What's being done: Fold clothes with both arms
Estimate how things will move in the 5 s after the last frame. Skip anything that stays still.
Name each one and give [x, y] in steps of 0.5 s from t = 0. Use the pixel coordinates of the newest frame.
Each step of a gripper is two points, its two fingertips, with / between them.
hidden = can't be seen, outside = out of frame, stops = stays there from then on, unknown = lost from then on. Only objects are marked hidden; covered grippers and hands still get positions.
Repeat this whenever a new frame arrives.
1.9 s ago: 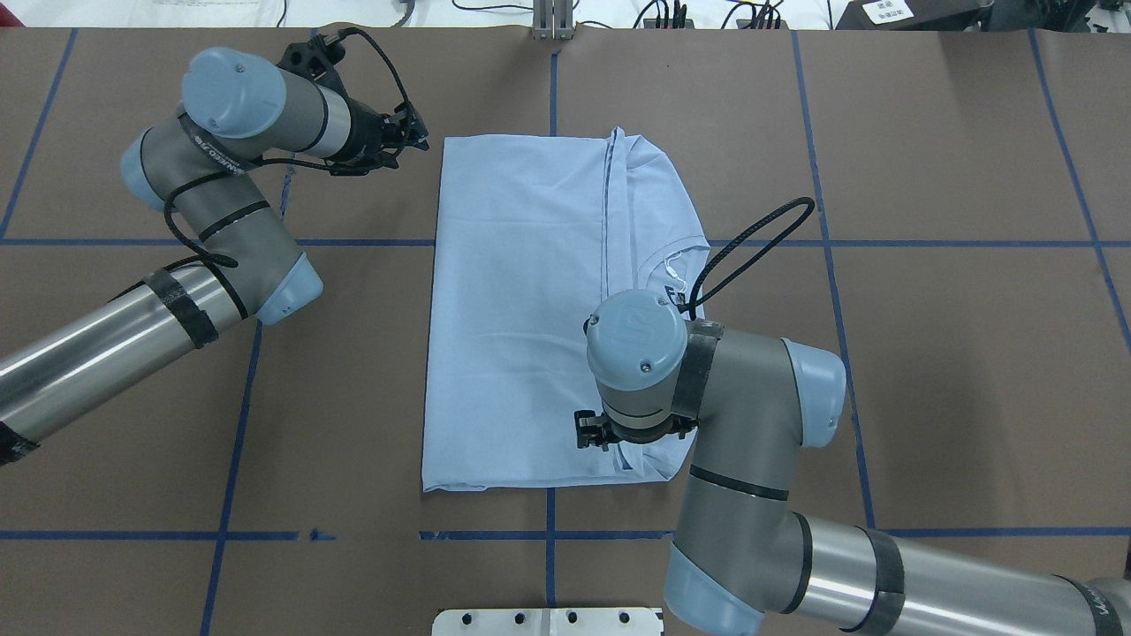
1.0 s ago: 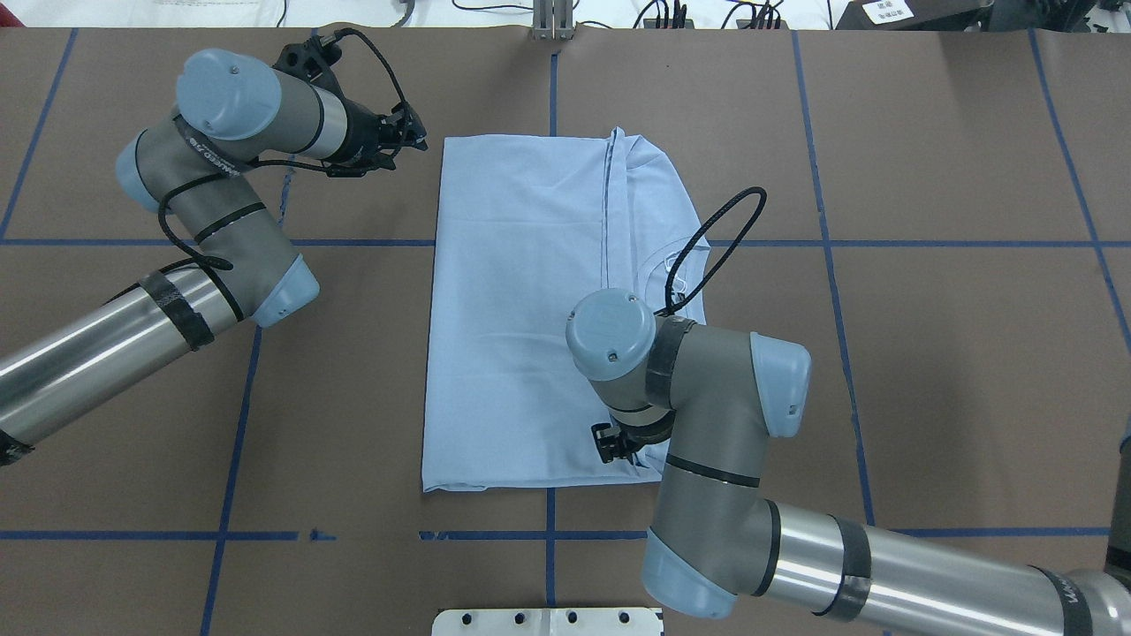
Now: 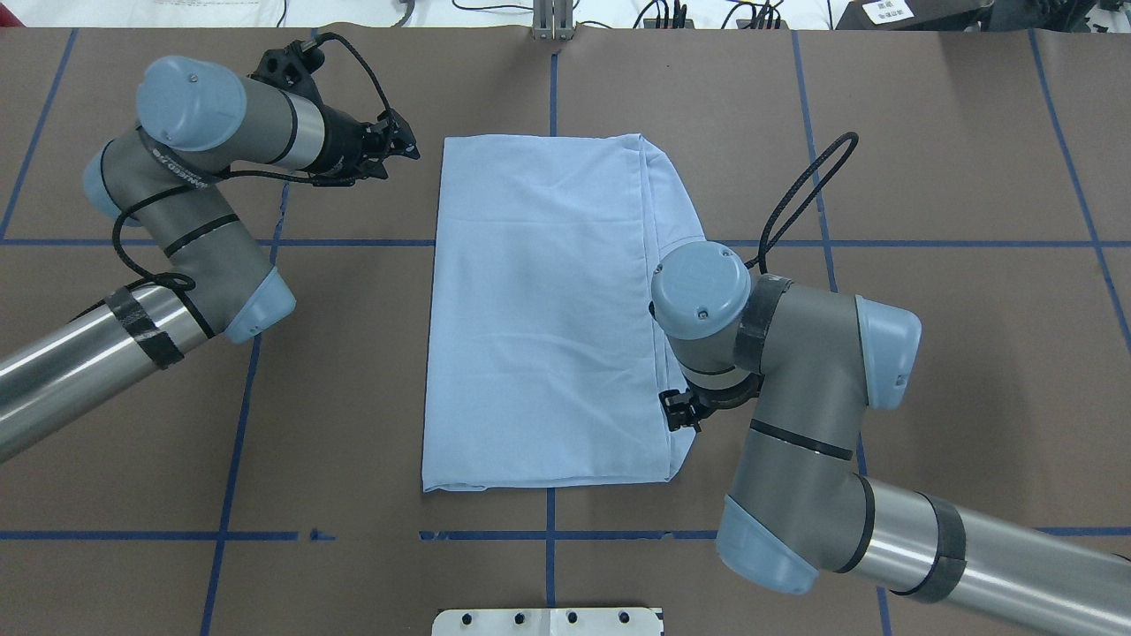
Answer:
robot's right gripper: [699, 426]/[766, 401] [628, 409]/[698, 424] [622, 417]/[677, 455] [638, 415]/[681, 456] [650, 419]/[687, 463] [645, 429]/[683, 473] [633, 410]/[666, 457] [653, 408]/[683, 456] [647, 428]/[680, 478] stops

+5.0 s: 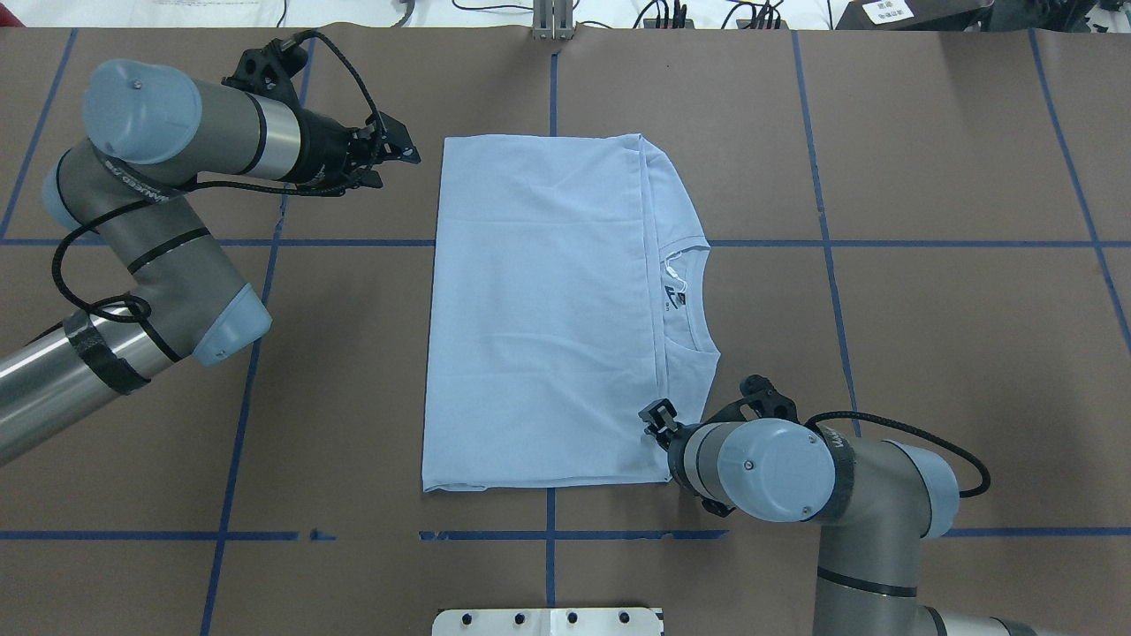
light blue T-shirt: [562, 311] [562, 311] [562, 311] [562, 311] [562, 311] [562, 311] [562, 311] [562, 311] [564, 326] [567, 356] [570, 384]
robot's left gripper: [382, 179]/[417, 156] [383, 179]/[418, 157] [384, 182]/[419, 159] [397, 301]/[429, 270] [416, 442]/[449, 412] [421, 469]/[452, 441] [416, 492]/[446, 466] [432, 492]/[442, 483] [439, 491]/[440, 490] [447, 531]/[447, 530] [445, 562]/[446, 562]
robot's right gripper: [652, 430]/[686, 478] [659, 446]/[668, 460] [660, 446]/[661, 448] [659, 444]/[661, 446] [659, 445]/[661, 447] [658, 445]/[660, 447] [657, 445]/[659, 447] [657, 444]/[659, 447] [658, 444]/[660, 447] [679, 460]/[680, 462] [702, 470]/[704, 473]

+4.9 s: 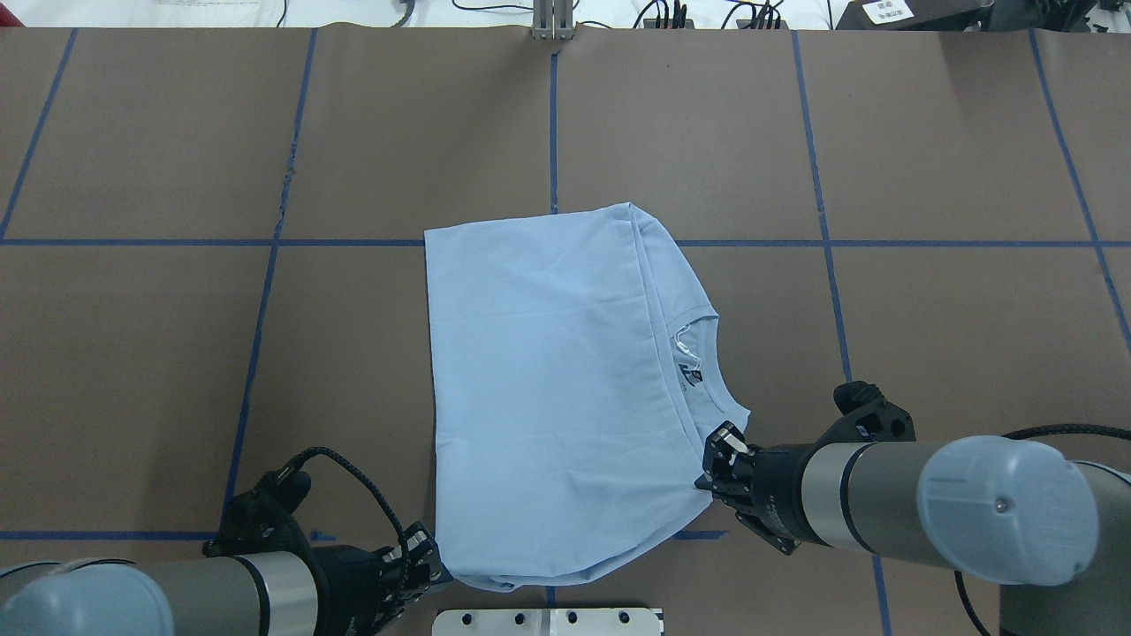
light blue T-shirt: [571, 394] [566, 345] [571, 322] [565, 312] stops
robot's left gripper: [447, 569]/[447, 568] [432, 448]/[433, 448] [433, 315]/[433, 315] [422, 257]/[423, 256] [404, 182]/[407, 179] [354, 135]/[395, 109] [227, 126]/[287, 114] outside outside outside outside
robot's right gripper: [702, 478]/[704, 481] [693, 374]/[694, 376] [666, 270]/[668, 273] [647, 231]/[648, 234] [635, 189]/[643, 198] [684, 118]/[729, 150] [837, 82]/[892, 114] [1129, 100]/outside outside outside outside

